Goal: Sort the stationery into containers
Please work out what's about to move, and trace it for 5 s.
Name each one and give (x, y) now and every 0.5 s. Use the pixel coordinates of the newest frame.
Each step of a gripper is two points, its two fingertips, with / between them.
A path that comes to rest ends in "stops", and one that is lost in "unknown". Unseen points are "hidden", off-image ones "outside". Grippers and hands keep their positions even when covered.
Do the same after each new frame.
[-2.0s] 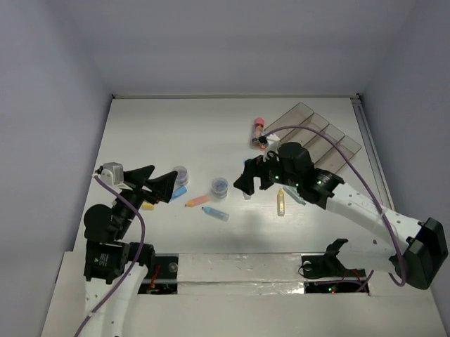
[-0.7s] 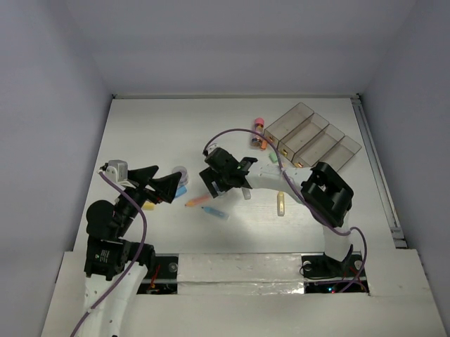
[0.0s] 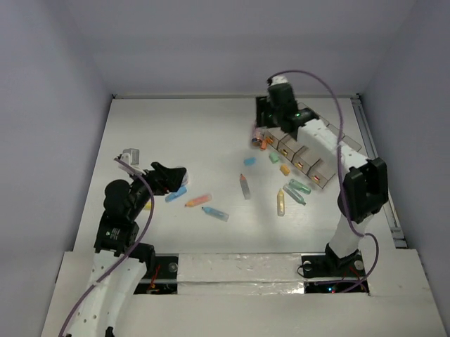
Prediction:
round tub of blue clips: hidden (288, 104) (298, 109) (300, 110) (297, 119) stops
left gripper: (155, 163)/(186, 169) (164, 152)/(185, 166) (175, 150)/(190, 174) (181, 147)/(193, 172) (179, 152)/(195, 170) (174, 165)/(195, 173) (172, 173)/(190, 176) (212, 134)/(228, 138) (261, 119)/(277, 122) (274, 120)/(290, 123) (272, 126)/(290, 129)
right gripper: (259, 126)/(274, 127) (281, 105)/(297, 106) (290, 108)/(307, 110) (292, 109)/(309, 110) (289, 107)/(309, 109) (285, 100)/(305, 103) (285, 101)/(305, 105) (296, 98)/(315, 104) (306, 115)/(321, 123) (307, 126)/(322, 133) (307, 128)/(322, 135)

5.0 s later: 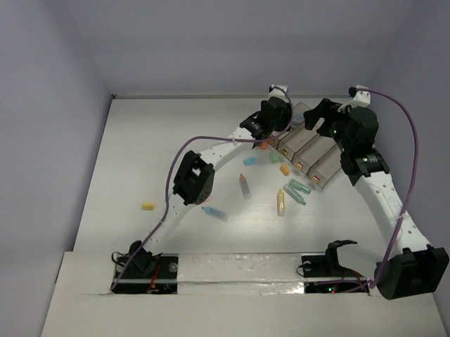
clear tube with pink cap: hidden hidden (257, 132) (257, 132) (257, 132) (256, 132) (262, 127) (289, 117) (299, 123) (303, 127) (298, 132)
left gripper: (273, 126)/(290, 128) (266, 124)/(294, 130) (251, 114)/(278, 118) (240, 118)/(264, 121) (245, 127)/(264, 129) (248, 131)/(263, 133) (256, 127)/(269, 130) (284, 115)/(294, 122) (293, 120)/(303, 128) (297, 124)/(307, 131) (291, 125)/(309, 133)
right gripper: (307, 128)/(322, 135) (306, 128)/(321, 135) (303, 129)/(319, 136) (300, 131)/(316, 137) (300, 131)/(316, 138) (299, 131)/(315, 138) (301, 132)/(316, 138) (306, 132)/(320, 139) (313, 134)/(328, 141) stops

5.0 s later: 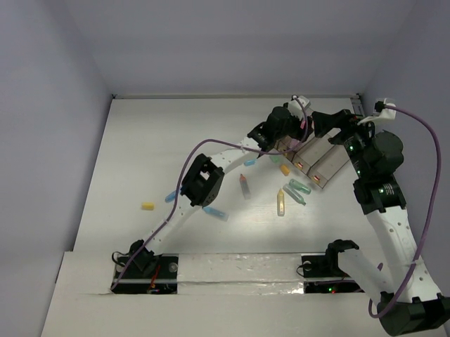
blue correction tape: (176, 193) hidden (176, 193) (176, 193) (176, 193) (175, 192) (174, 185) (248, 145) (316, 128) (327, 144) (335, 147)
left gripper: (291, 125)/(309, 133) (283, 103)/(304, 113) (196, 126)/(216, 131) (147, 154)/(150, 176) (140, 158)/(155, 169) (134, 162)/(158, 163) (134, 165)/(159, 165) (147, 167)/(173, 169) (159, 167)/(186, 171) (166, 166)/(192, 172) (173, 164)/(196, 172)
right gripper: (316, 135)/(331, 142) (316, 136)/(329, 143) (257, 133)/(271, 146) (193, 176)/(207, 181) (176, 189)/(195, 194) (163, 197)/(184, 202) (168, 183)/(180, 190) (242, 148)/(252, 154) (309, 134)/(318, 140) (321, 142)/(329, 149) (329, 143)/(337, 152)

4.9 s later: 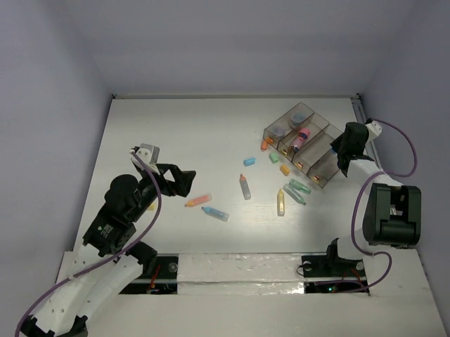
blue correction tape: (337, 147) (330, 145) (318, 147) (315, 148) (315, 148) (315, 148) (315, 148) (315, 148) hidden (315, 148) hidden
left gripper: (172, 165)/(195, 173) (175, 162)/(196, 170) (182, 159)/(202, 171) (208, 162)/(224, 179) (266, 163)/(276, 176) (304, 167)/(312, 179) (311, 173)/(318, 185) (310, 177)/(316, 186) (308, 165)/(313, 171) (311, 141)/(315, 145) (313, 144)/(319, 148)
right gripper: (331, 144)/(338, 152) (325, 142)/(332, 151) (320, 135)/(329, 147) (307, 130)/(314, 147) (319, 137)/(325, 160) (322, 143)/(330, 168) (316, 144)/(326, 169) (313, 145)/(324, 169) (316, 143)/(326, 169) (322, 143)/(328, 170) (330, 147)/(335, 175)

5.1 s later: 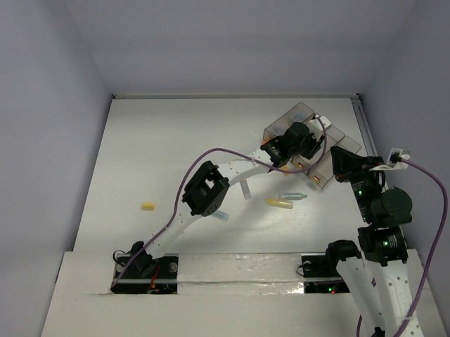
grey highlighter with orange tip: (245, 187) (245, 187) (245, 187) (245, 187) (245, 187) (245, 187) hidden (235, 161) (224, 163) (220, 166) (219, 167)
left gripper: (314, 145)/(319, 148) (307, 141)/(319, 144) (235, 109)/(255, 117) (206, 148)/(227, 156) (203, 159)/(224, 168) (198, 166)/(219, 173) (202, 168)/(221, 177) (208, 170)/(228, 181) (209, 171)/(230, 182) (213, 174)/(226, 180) (214, 176)/(223, 179)
right gripper: (331, 147)/(336, 176) (326, 146)/(332, 173) (308, 150)/(321, 173) (280, 153)/(292, 167) (255, 159)/(265, 166) (236, 184)/(249, 183) (241, 184)/(249, 185) (232, 161)/(240, 168) (221, 163)/(230, 170) (217, 166)/(226, 172) (215, 168)/(226, 176)

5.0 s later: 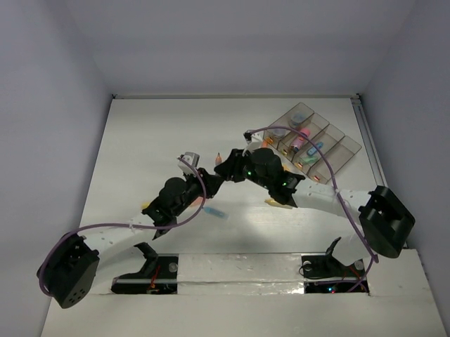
grey highlighter with orange tip: (219, 167) (208, 167) (210, 168) (213, 169) (219, 172) (228, 179) (233, 180) (234, 172) (234, 168) stops
orange highlighter cap: (264, 145) hidden hidden hidden hidden hidden (236, 140) (236, 149) stops
left gripper: (214, 176)/(223, 179) (204, 176)/(214, 178) (205, 177)/(215, 180) (209, 179)/(219, 182) (214, 181)/(224, 185) (222, 187)/(231, 192) (228, 187)/(238, 192) (229, 182)/(238, 185) (230, 178)/(239, 181) stops
right gripper: (214, 168)/(226, 177) (250, 147)/(262, 154) (254, 151)/(267, 153) (255, 148)/(268, 151) (253, 148)/(263, 151) (245, 146)/(253, 150) (233, 144)/(240, 147) (232, 152)/(239, 156) (230, 155)/(237, 158) stops

